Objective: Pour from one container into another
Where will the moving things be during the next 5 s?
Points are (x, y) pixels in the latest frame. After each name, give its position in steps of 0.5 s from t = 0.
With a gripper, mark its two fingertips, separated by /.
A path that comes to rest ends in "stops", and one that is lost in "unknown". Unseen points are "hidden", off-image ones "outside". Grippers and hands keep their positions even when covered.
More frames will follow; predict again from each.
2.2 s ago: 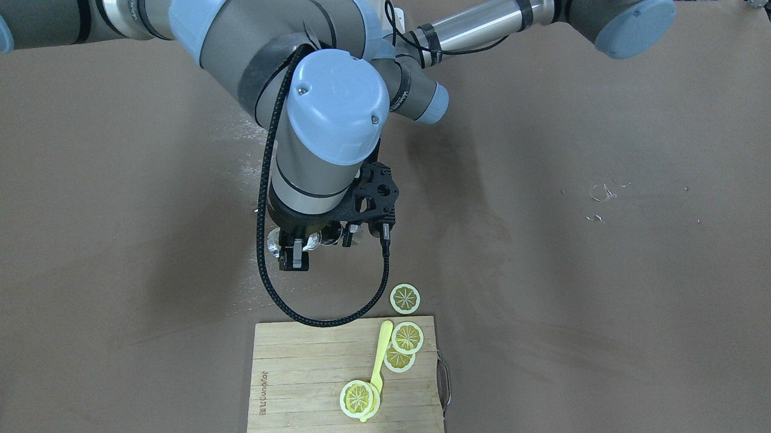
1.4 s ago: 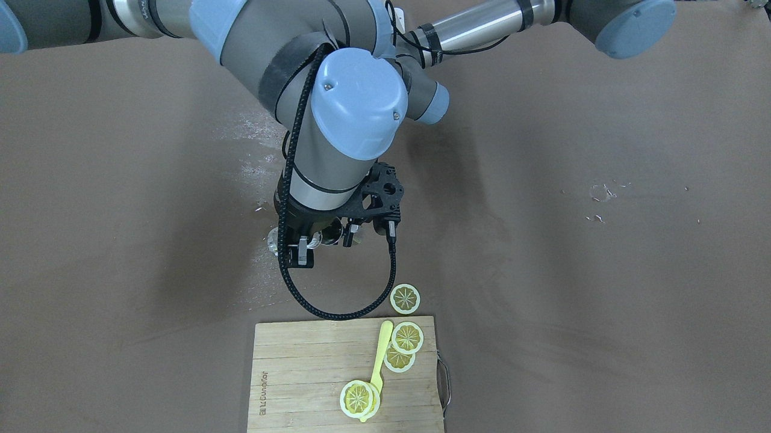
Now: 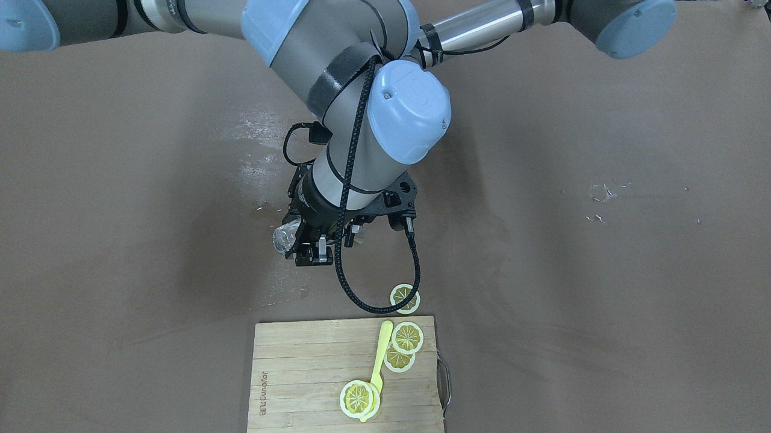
small clear glass cup: (296, 237) (298, 238) (299, 239) (303, 242) (303, 247) (238, 238) (173, 230) (124, 224) (111, 225) (98, 226) (94, 245)
steel double-cone jigger: (342, 233) (343, 234) (344, 234) (346, 235) (353, 236) (406, 234) (459, 232) (516, 226) (583, 210) (650, 194) (664, 186)
robot's left gripper: (347, 250)/(337, 248) (349, 250)/(339, 248) (350, 250)/(340, 248) (353, 251)/(343, 249) (354, 250)/(343, 248) (379, 253)/(368, 251) (442, 261)/(430, 258) (521, 250)/(510, 247) (589, 242)/(578, 239) (656, 214)/(645, 213) (672, 195)/(663, 196)
robot's right gripper: (290, 221)/(294, 249) (288, 224)/(293, 252) (289, 225)/(295, 254) (299, 224)/(305, 252) (300, 231)/(305, 260) (235, 243)/(235, 275) (164, 235)/(160, 267) (138, 213)/(135, 241) (122, 197)/(121, 222) (111, 214)/(110, 237) (104, 239)/(103, 262)

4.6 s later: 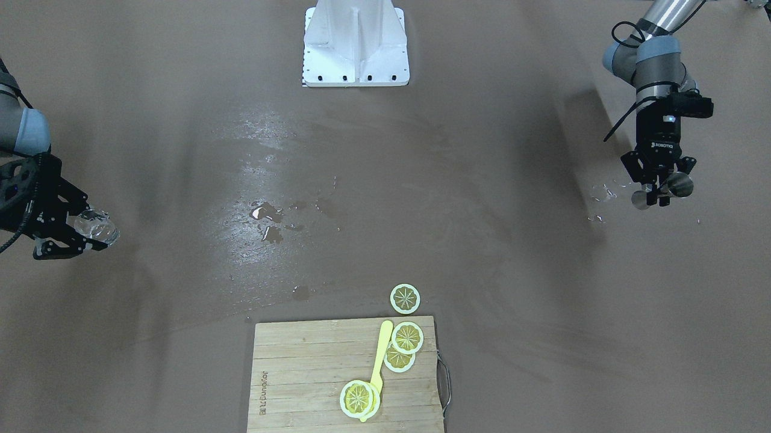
small clear glass cup: (95, 226) (93, 249) (92, 263) (92, 270) (91, 277) stops
steel double-cone jigger: (663, 191) (664, 184) (663, 182) (661, 182) (658, 183) (655, 182) stops
robot's left gripper: (663, 208)/(653, 207) (671, 195)/(662, 196) (666, 197)/(658, 198) (665, 196)/(656, 198) (661, 195)/(653, 197) (668, 191)/(643, 196) (673, 181)/(635, 188) (688, 171)/(647, 178) (696, 157)/(654, 165) (683, 138)/(637, 144) (602, 136)/(552, 133)
robot's right gripper: (108, 220)/(108, 243) (104, 243)/(103, 266) (107, 260)/(106, 283) (106, 265)/(105, 289) (104, 270)/(102, 293) (102, 273)/(100, 296) stops

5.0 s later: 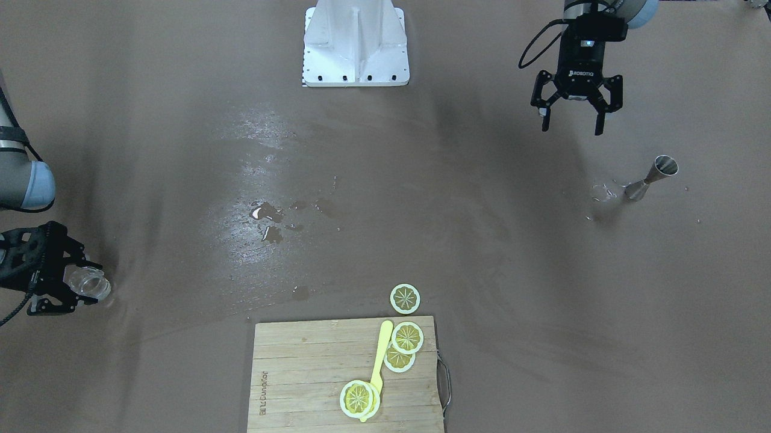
robot's left gripper: (600, 137)/(550, 134) (636, 178)/(586, 170) (745, 187)/(700, 193) outside outside outside outside outside outside outside outside
robot's right gripper: (101, 269)/(98, 298) (101, 268)/(98, 298) (101, 264)/(97, 300) (107, 258)/(102, 303) (123, 261)/(113, 308) (120, 285)/(87, 335) (44, 309)/outside outside outside outside outside

